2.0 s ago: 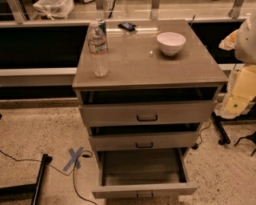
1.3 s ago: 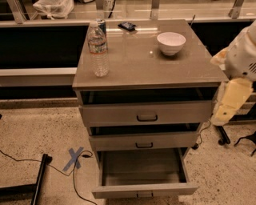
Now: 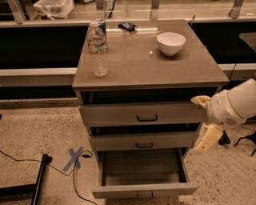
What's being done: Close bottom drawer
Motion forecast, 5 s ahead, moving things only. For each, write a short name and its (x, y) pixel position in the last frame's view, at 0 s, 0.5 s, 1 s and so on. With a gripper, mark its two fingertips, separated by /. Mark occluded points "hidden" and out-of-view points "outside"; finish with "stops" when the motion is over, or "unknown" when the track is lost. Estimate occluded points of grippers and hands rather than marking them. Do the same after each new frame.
robot gripper: (192, 100)/(197, 152) (192, 107)/(198, 158) (192, 111)/(198, 161) (187, 121)/(191, 167) (186, 135)/(190, 180) (182, 137)/(184, 179) (178, 145)/(181, 185) (175, 150)/(179, 188) (173, 154)/(176, 191) (172, 156)/(177, 192) (172, 159)/(177, 194)

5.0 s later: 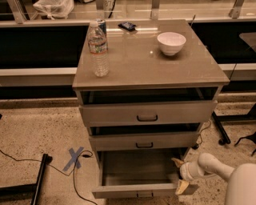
gray drawer with black handle: (144, 174) (144, 174) (144, 173) (144, 172) (143, 172) (143, 171) (143, 171) stops
robot gripper: (172, 159)/(177, 194) (172, 161)/(177, 194) (170, 164)/(175, 191) (167, 163)/(171, 190) (166, 163)/(169, 190) (165, 162)/(168, 190) (166, 160)/(168, 188) (168, 158)/(171, 192) (170, 162)/(171, 191) (173, 171)/(173, 186) (176, 176)/(176, 186)

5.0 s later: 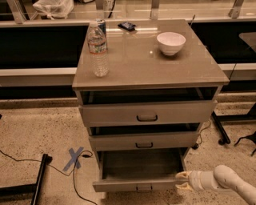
gray drawer with black handle: (143, 169) (143, 169) (143, 169) (143, 169) (143, 169) (143, 168) (143, 168) (143, 168) (142, 166) (142, 161) (142, 160)
robot gripper: (176, 176)/(176, 186) (177, 180)/(177, 183) (176, 180)/(176, 183) (175, 181)/(176, 183) (175, 181)/(175, 184) (175, 181)/(175, 184) (175, 181)/(175, 184) (174, 180)/(176, 187) (174, 177)/(177, 196) (174, 176)/(177, 193) (172, 181)/(173, 185)

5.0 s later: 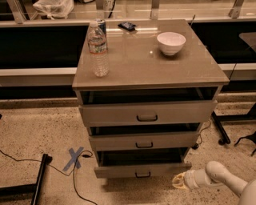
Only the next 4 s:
gray drawer with black handle: (142, 160) (142, 160) (142, 160) (142, 160) (142, 158) (141, 156) (141, 154) stops
robot gripper: (172, 181)/(173, 185) (171, 182)/(171, 185) (170, 182)/(171, 185) (167, 175)/(168, 178) (165, 170)/(165, 173) (163, 166)/(163, 169) (162, 162)/(162, 165) stops

